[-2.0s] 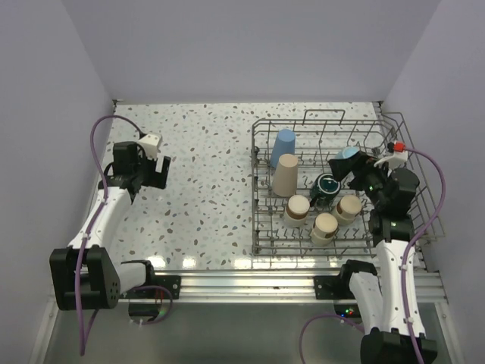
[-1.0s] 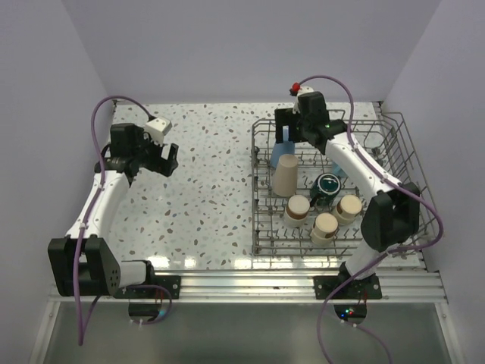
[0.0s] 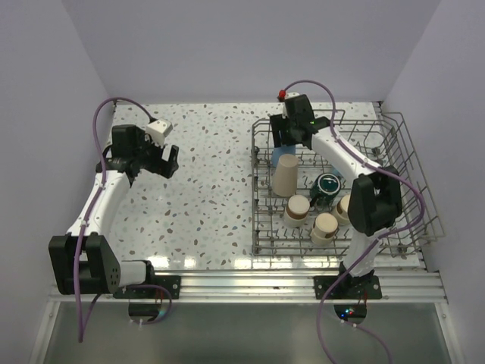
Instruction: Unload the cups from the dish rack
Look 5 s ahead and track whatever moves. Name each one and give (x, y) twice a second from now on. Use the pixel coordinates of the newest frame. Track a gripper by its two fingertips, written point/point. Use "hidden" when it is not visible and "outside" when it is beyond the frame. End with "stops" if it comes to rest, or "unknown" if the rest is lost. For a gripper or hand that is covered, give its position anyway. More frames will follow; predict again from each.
blue tumbler: (283, 148) (274, 119) (236, 91) (212, 98) (194, 104) (171, 111) (163, 129) (181, 131) (182, 133) stops
robot's left gripper: (155, 155)/(177, 166) (164, 141)/(183, 151) (190, 111)/(199, 124) (192, 106)/(198, 120) (195, 114)/(195, 114) (171, 121)/(171, 121) (171, 139)/(172, 140) (182, 140)/(182, 140) (183, 141)/(183, 141) (183, 136)/(187, 148) (180, 108)/(193, 128)
robot's right gripper: (277, 142)/(295, 138) (286, 102)/(307, 99) (237, 86)/(250, 82) (221, 91)/(233, 87) (215, 98)/(225, 94) (221, 124)/(242, 121) (236, 133)/(259, 125) (255, 134)/(281, 123) (257, 139)/(283, 127) (257, 139)/(283, 127) (277, 152)/(304, 146)

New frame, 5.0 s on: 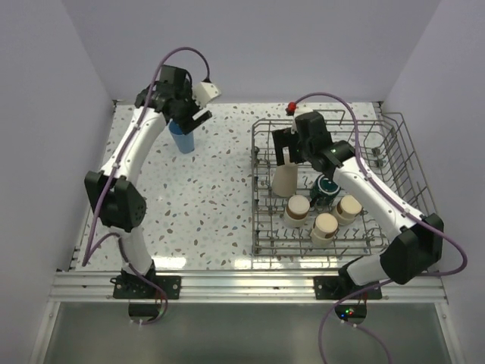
tall beige tumbler: (286, 175) (286, 175) (285, 165) (279, 139) (231, 104) (216, 103) (206, 99) (176, 77) (174, 105) (177, 114) (181, 123)
robot's left gripper: (179, 106)/(193, 126) (183, 123)/(199, 142) (185, 126)/(202, 145) (179, 117)/(194, 132) (197, 117)/(203, 134) (198, 109)/(202, 122) (199, 117)/(199, 117) (169, 89)/(169, 89) (172, 120)/(172, 120) (170, 126)/(170, 126) (179, 132)/(179, 133)
robot's right gripper: (278, 155)/(304, 148) (274, 167)/(297, 160) (279, 165)/(297, 160) (277, 121)/(296, 116) (235, 93)/(248, 92) (224, 92)/(234, 90) (219, 96)/(229, 94) (229, 119)/(250, 118) (239, 131)/(262, 125) (242, 135)/(266, 128) (243, 138)/(266, 131)

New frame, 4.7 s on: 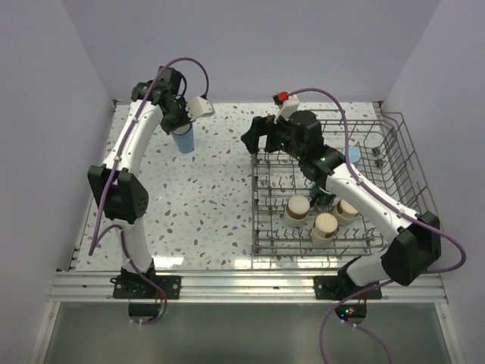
light blue mug: (346, 162) (346, 162) (346, 162) (346, 162) (346, 162) (346, 162) (346, 162) hidden (352, 144) (336, 124) (289, 104)
robot's left gripper: (174, 129)/(174, 130) (179, 126)/(181, 134) (177, 100)/(186, 117) (178, 118)/(193, 134) (179, 134)/(195, 149) (181, 134)/(196, 149) (183, 134)/(197, 149) (183, 134)/(197, 149) (184, 134)/(199, 150) (176, 127)/(190, 140) (199, 116)/(208, 126)
robot's right gripper: (242, 137)/(266, 130) (242, 139)/(266, 132) (249, 141)/(274, 136) (323, 141)/(351, 147) (335, 151)/(360, 159) (336, 158)/(356, 167) (334, 160)/(348, 167) (341, 160)/(344, 162) (348, 150)/(351, 151) (341, 135)/(344, 136) (295, 108)/(298, 109)

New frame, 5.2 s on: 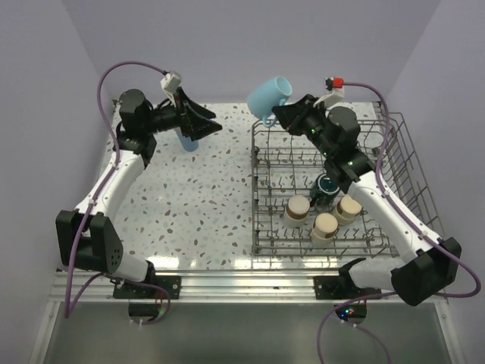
light blue mug: (269, 99) (240, 100) (230, 99) (221, 104) (191, 123) (145, 157) (126, 166) stops
robot's left gripper: (215, 114)/(221, 125) (223, 112)/(226, 119) (222, 107)/(224, 111) (216, 116)/(216, 116) (192, 133)/(193, 133) (138, 167)/(139, 167) (122, 168)/(123, 169) (124, 174)/(124, 174) (119, 164)/(128, 173) (128, 132)/(142, 145) (160, 143)/(173, 159)
robot's right gripper: (275, 107)/(277, 108) (246, 108)/(248, 109) (238, 108)/(240, 108) (232, 118)/(234, 119) (225, 126)/(237, 130) (232, 134)/(248, 135) (236, 136)/(253, 135) (236, 137)/(253, 136) (237, 140)/(256, 139) (279, 151)/(308, 150) (316, 173)/(344, 176)

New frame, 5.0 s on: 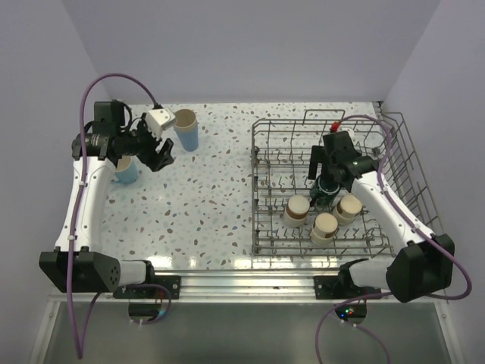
dark green mug: (325, 190) (325, 190) (325, 190) (325, 190) (325, 190) hidden hidden (332, 180) (331, 168) (323, 146) (296, 126)
robot's left gripper: (160, 144)/(173, 160) (162, 145)/(175, 162) (163, 145)/(176, 162) (166, 148)/(177, 164) (167, 149)/(179, 166) (169, 149)/(179, 167) (169, 150)/(179, 168) (169, 150)/(179, 168) (171, 150)/(181, 167) (195, 140)/(204, 153) (248, 122)/(251, 130)
robot's right gripper: (316, 174)/(344, 177) (315, 181)/(343, 184) (314, 185)/(341, 188) (304, 191)/(325, 193) (307, 191)/(321, 197) (319, 192)/(322, 193) (319, 189)/(322, 190) (325, 183)/(328, 185) (327, 177)/(330, 178) (319, 154)/(323, 155) (295, 139)/(298, 140)

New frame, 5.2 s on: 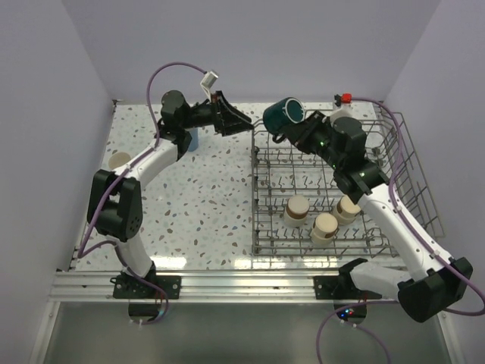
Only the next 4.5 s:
dark green mug: (283, 117) (273, 112) (289, 140) (305, 168) (308, 165) (309, 155) (299, 156) (287, 163) (284, 165) (282, 166)
robot's left gripper: (251, 120)/(253, 126) (254, 117)/(255, 122) (255, 112)/(256, 118) (265, 141)/(269, 146) (265, 147)/(269, 153) (261, 144)/(266, 153) (252, 136)/(260, 150) (253, 154)/(260, 166) (258, 163)/(263, 175) (258, 165)/(263, 177)
robot's right gripper: (284, 128)/(286, 129) (271, 120)/(273, 121) (276, 123)/(278, 124) (296, 166)/(298, 167) (299, 161)/(301, 162) (300, 151)/(302, 151) (289, 148)/(290, 149) (276, 166)/(277, 166) (272, 169)/(273, 169) (273, 164)/(274, 164)

